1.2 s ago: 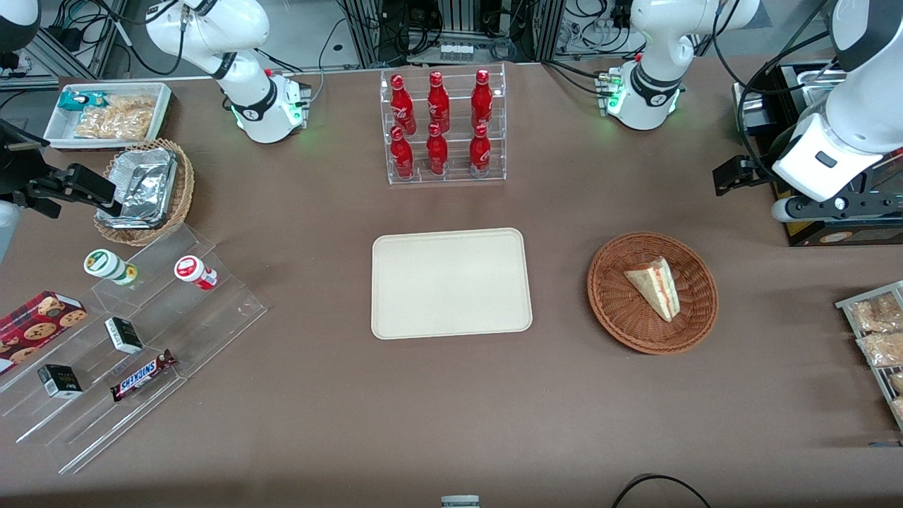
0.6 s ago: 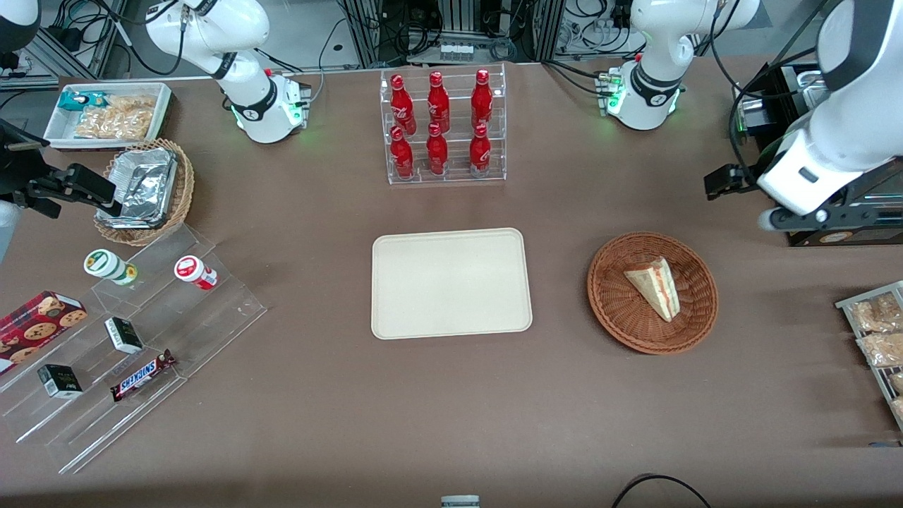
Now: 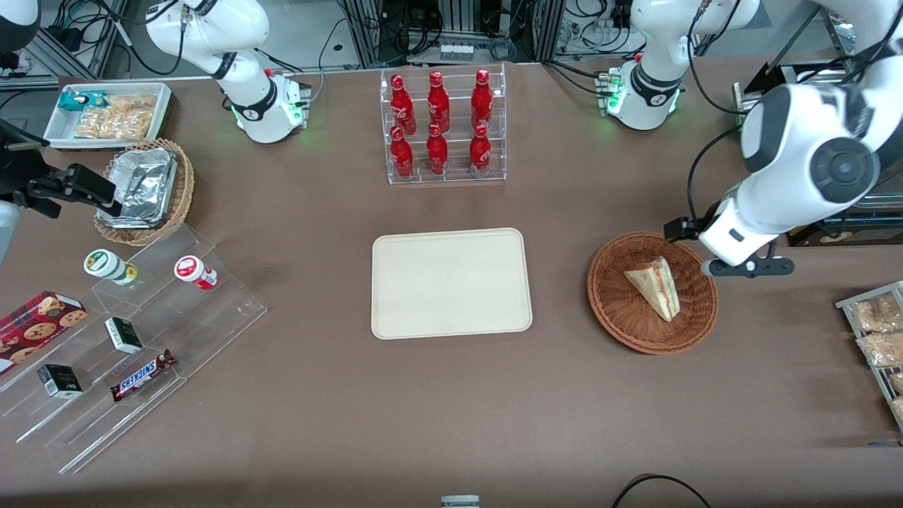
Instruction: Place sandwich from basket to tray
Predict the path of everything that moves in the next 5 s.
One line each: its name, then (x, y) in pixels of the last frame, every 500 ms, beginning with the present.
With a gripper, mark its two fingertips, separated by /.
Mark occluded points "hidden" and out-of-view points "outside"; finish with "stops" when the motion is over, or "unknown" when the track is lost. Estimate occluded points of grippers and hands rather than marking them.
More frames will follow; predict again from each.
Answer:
triangular sandwich: (653, 288) (653, 288) (653, 288) (653, 288) (653, 288) (652, 284) (633, 282) (566, 285) (498, 284) (464, 282) (452, 281)
gripper: (672, 237)/(719, 236) (651, 257)/(692, 255) (651, 268)/(687, 255) (646, 280)/(673, 256) (638, 286)/(663, 263) (644, 279)/(656, 271) (630, 257)/(637, 254) (563, 265)/(570, 264) (493, 266)/(499, 265) (454, 267)/(461, 266) (448, 264)/(455, 263)

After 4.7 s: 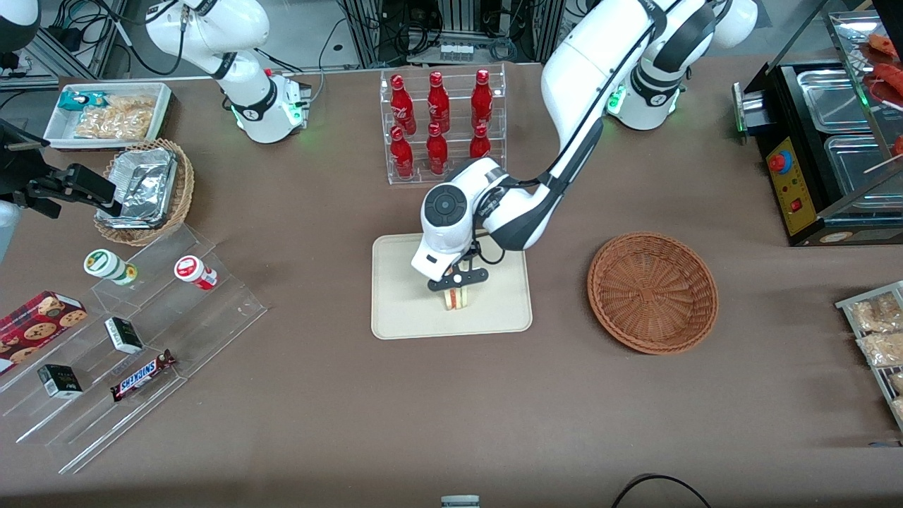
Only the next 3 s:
gripper: (449, 264)/(455, 263) (442, 266)/(458, 263) (431, 262)/(470, 253) (489, 267)/(530, 251) (561, 272)/(604, 256) (621, 258)/(668, 245) (673, 223)/(724, 217)

